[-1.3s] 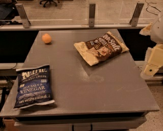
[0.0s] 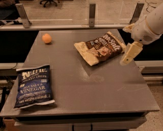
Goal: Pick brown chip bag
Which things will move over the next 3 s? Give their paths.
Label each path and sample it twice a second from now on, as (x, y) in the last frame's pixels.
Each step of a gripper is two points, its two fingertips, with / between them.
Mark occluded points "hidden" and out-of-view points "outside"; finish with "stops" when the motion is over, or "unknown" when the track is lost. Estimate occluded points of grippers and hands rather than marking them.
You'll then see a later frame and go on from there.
brown chip bag: (101, 48) (101, 48) (101, 48) (100, 48) (97, 46) (96, 42) (95, 36)
robot gripper: (123, 64)/(123, 29) (113, 60)/(117, 30) (107, 60)/(111, 34) (104, 58)/(108, 37) (102, 53)/(104, 40) (102, 44)/(103, 39) (101, 37)/(103, 33)

